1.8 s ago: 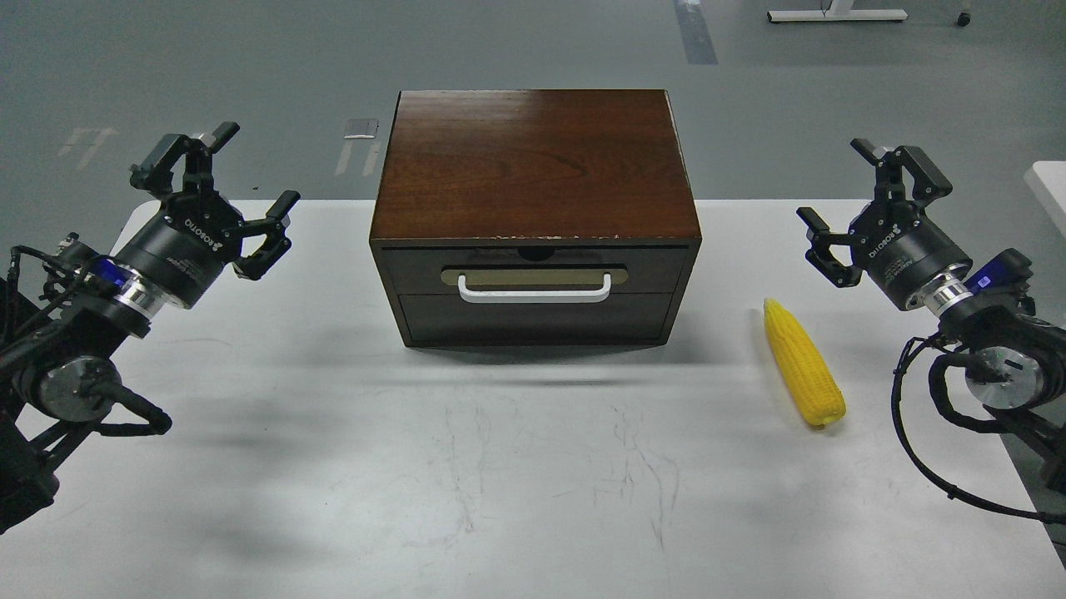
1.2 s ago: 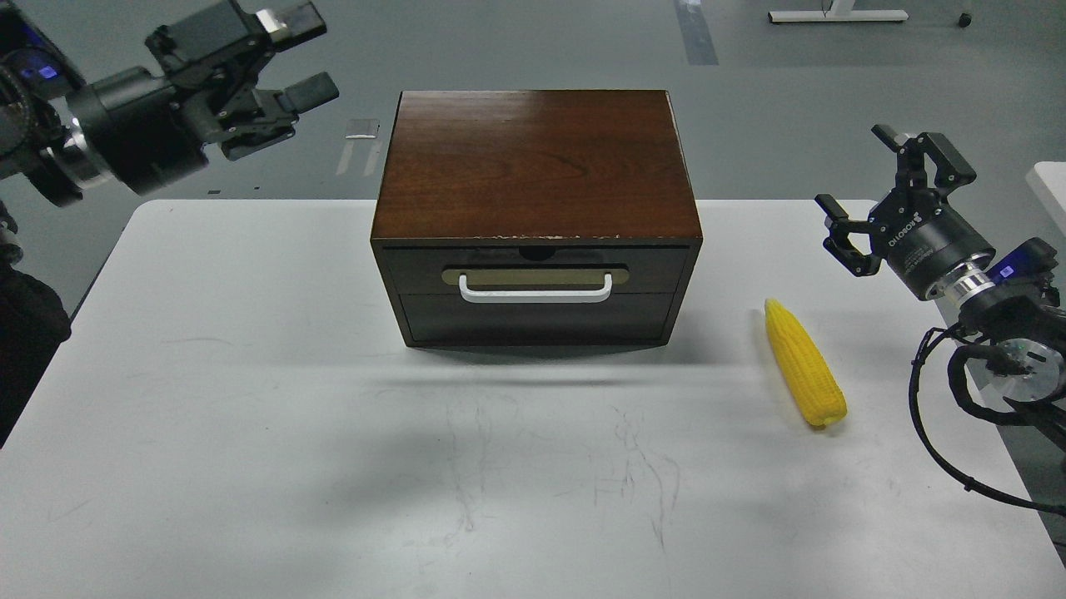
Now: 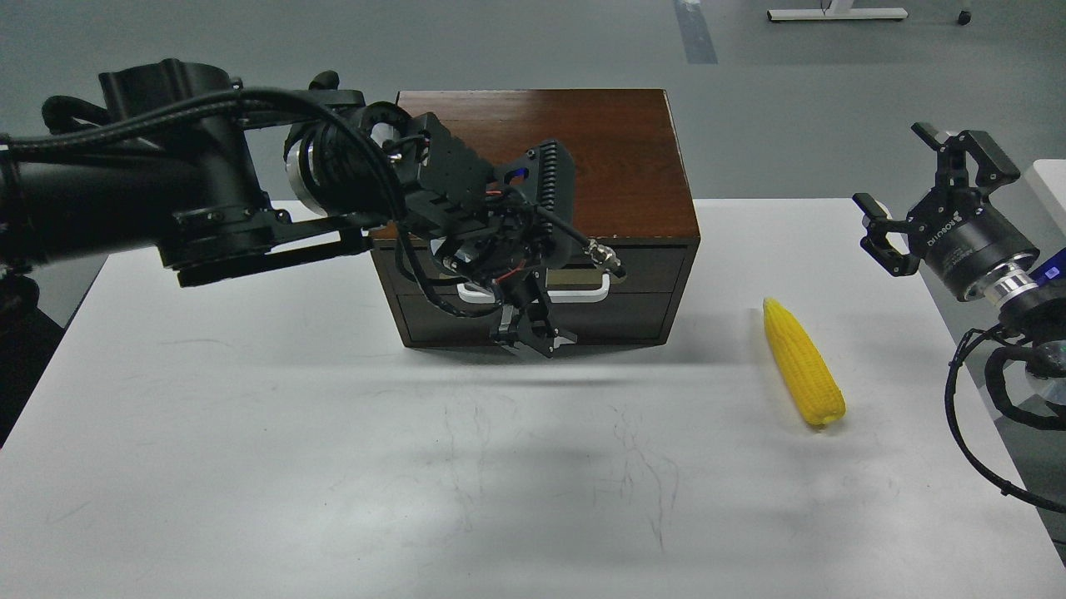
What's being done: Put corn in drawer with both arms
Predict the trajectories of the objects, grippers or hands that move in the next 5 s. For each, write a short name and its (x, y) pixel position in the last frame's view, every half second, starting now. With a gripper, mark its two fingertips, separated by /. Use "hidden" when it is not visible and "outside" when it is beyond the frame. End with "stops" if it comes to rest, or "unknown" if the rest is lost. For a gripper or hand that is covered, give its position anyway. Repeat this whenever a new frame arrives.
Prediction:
wooden drawer with white handle: (535, 271) (535, 271) (535, 271) (535, 271) (535, 271) (535, 272) (535, 280) (536, 296) (536, 305) (536, 310) (536, 314)
robot's left gripper: (566, 329)/(568, 248) (544, 342)/(548, 264) (536, 349)/(539, 272) (526, 351)/(527, 277) (522, 356)/(524, 282) (524, 371)/(529, 296) (539, 386)/(548, 311) (538, 417)/(554, 339) (543, 445)/(560, 364) (538, 447)/(555, 366) (574, 397)/(589, 306)
robot's right gripper: (922, 129)/(864, 193) (921, 131)/(864, 196) (919, 139)/(863, 202) (919, 142)/(863, 206) (918, 145)/(862, 209) (919, 145)/(863, 209) (919, 146)/(863, 210) stops

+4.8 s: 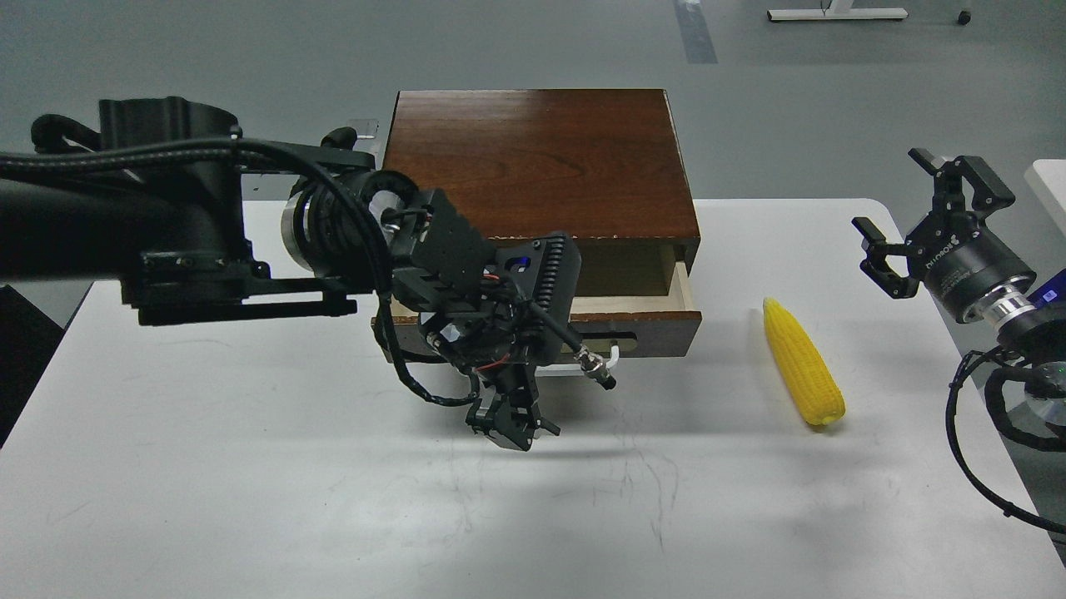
yellow corn cob: (803, 364) (803, 364) (803, 364) (803, 364) (803, 364) (803, 364) (798, 364) (812, 195) (712, 118) (539, 186) (545, 227)
robot's left gripper: (549, 416)/(567, 332) (643, 288)/(622, 193) (474, 50)/(458, 101) (298, 31)/(334, 108) (300, 29)/(339, 106) (294, 21)/(335, 100) (289, 16)/(331, 96) (294, 13)/(336, 93) outside/(330, 78) outside/(321, 70) outside/(310, 66)
robot's right gripper: (918, 155)/(863, 217) (938, 154)/(882, 217) (947, 154)/(891, 219) (908, 192)/(920, 242) (816, 325)/(868, 318) (781, 372)/(829, 359) (799, 388)/(799, 388) (833, 264)/(833, 264) (694, 114)/(694, 114) (585, 205)/(585, 205) (585, 267)/(585, 267)

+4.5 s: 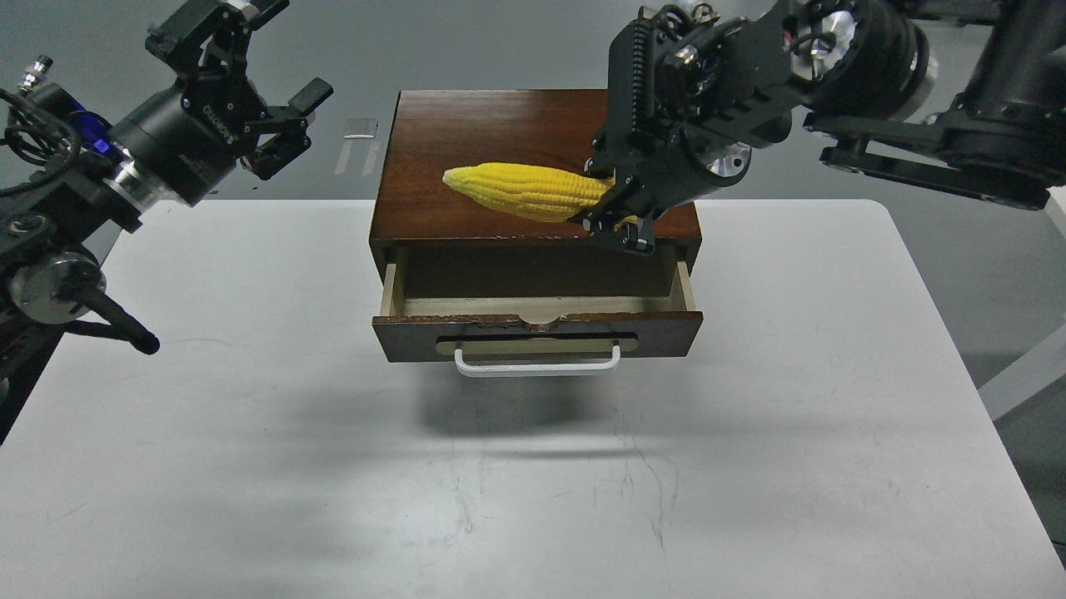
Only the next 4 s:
yellow corn cob: (538, 193) (546, 230) (554, 268) (557, 275) (566, 284) stops
robot's left gripper: outside/(319, 69) outside/(310, 66) outside/(309, 65) outside/(309, 65) outside/(309, 66) outside/(312, 65) outside/(330, 70) (291, 13)/(337, 92) unknown
robot's right gripper: (585, 211)/(585, 211) (588, 271)/(588, 271) (595, 295)/(594, 268) (598, 306)/(596, 258) (596, 306)/(594, 258) (572, 255)/(582, 196) (645, 17)/(682, 46) (847, 32)/(806, 108) unknown

